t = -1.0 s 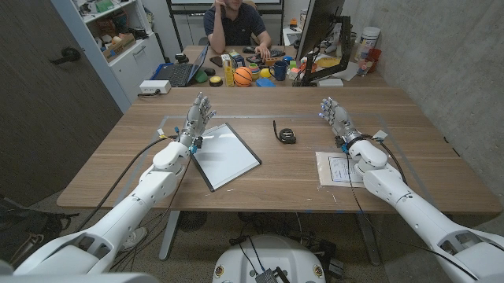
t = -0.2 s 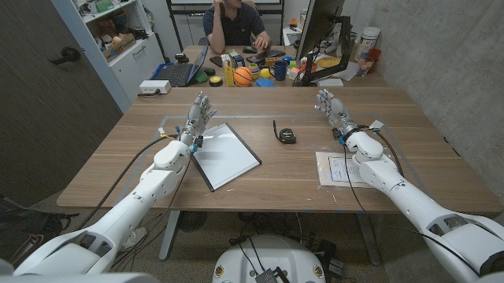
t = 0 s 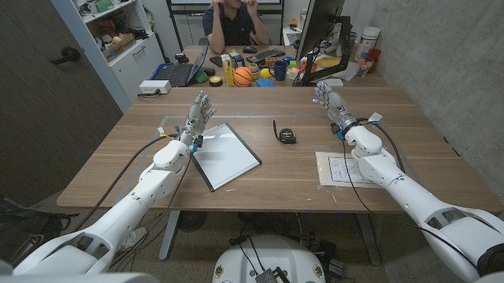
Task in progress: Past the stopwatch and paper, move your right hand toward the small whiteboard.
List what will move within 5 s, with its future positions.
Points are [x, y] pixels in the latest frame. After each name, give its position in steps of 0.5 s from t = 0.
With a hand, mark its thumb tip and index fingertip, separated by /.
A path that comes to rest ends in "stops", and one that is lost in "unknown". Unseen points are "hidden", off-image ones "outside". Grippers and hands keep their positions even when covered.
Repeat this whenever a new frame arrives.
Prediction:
left robot hand: [215, 111]/[202, 91] [213, 110]/[200, 90] [211, 110]/[198, 91] [209, 110]/[194, 91] [206, 111]/[192, 91] [202, 110]/[188, 90] [198, 110]/[184, 90] stops
right robot hand: [313, 101]/[318, 84] [309, 84]/[311, 67] [299, 70]/[298, 51] [282, 67]/[280, 47] [263, 67]/[260, 49] [246, 74]/[244, 56] [229, 85]/[228, 67] [218, 103]/[213, 81] [214, 119]/[210, 97] [215, 132]/[207, 111] [214, 142]/[204, 120]

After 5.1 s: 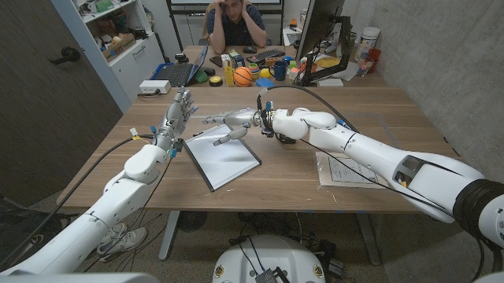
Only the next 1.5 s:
right robot hand: [214, 144]/[203, 122] [213, 152]/[199, 131] [212, 156]/[195, 137] [211, 157]/[195, 139]

